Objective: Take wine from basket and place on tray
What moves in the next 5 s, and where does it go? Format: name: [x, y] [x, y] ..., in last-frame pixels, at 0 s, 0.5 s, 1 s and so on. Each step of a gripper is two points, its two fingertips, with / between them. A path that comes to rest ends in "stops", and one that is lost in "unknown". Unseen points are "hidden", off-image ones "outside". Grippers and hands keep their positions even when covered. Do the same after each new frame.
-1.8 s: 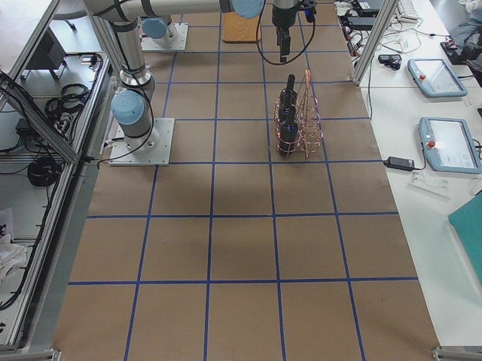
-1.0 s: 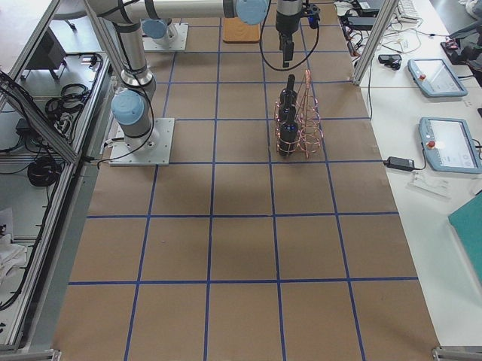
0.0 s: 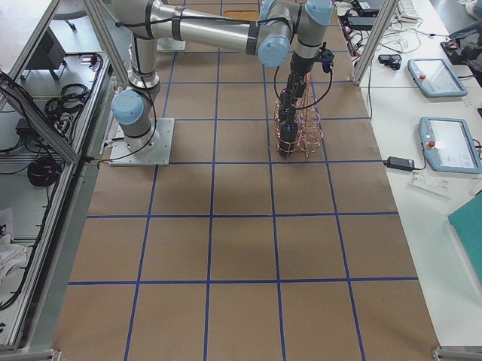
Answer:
dark wine bottle: [287, 117] [287, 117] [287, 117] [285, 115] [278, 105] [271, 95] [264, 84] [256, 67] [247, 50] [241, 42] [236, 38]
robot's right gripper: [292, 85]/[294, 101] [287, 83]/[289, 96] [287, 90]/[290, 102] [288, 96]/[289, 102] [292, 82]/[294, 88] [278, 60]/[279, 65] [266, 57]/[266, 62] [253, 35]/[252, 40] [245, 23]/[244, 27] [242, 17]/[241, 21] [235, 15]/[233, 19]

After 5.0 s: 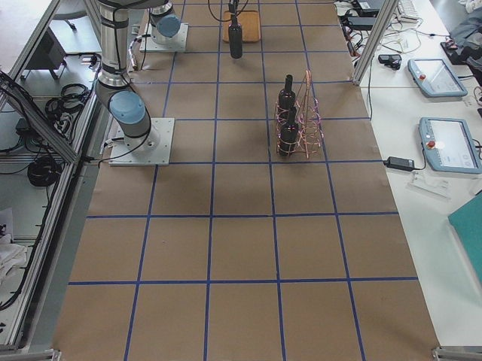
robot's left gripper: outside outside outside outside outside [240, 5]/[237, 15] [238, 12]/[234, 21] [238, 15]/[234, 23] [238, 17]/[235, 24] stops
robot's right gripper: [235, 15]/[233, 19] [237, 9]/[234, 17] [254, 5]/[252, 17] [275, 24]/[274, 39] [273, 36]/[273, 51] [275, 37]/[277, 52] stops

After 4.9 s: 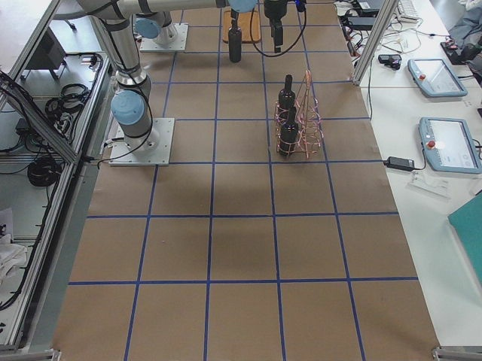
dark wine bottle: [235, 41] [236, 41] [236, 40] [237, 40] [246, 23] [252, 11] [248, 12] [243, 14] [241, 15] stops
robot's left gripper: [236, 19]/[234, 23] [236, 19]/[234, 23] [236, 20]/[234, 23] [238, 18]/[237, 21] [248, 0]/[246, 4] outside outside outside stops

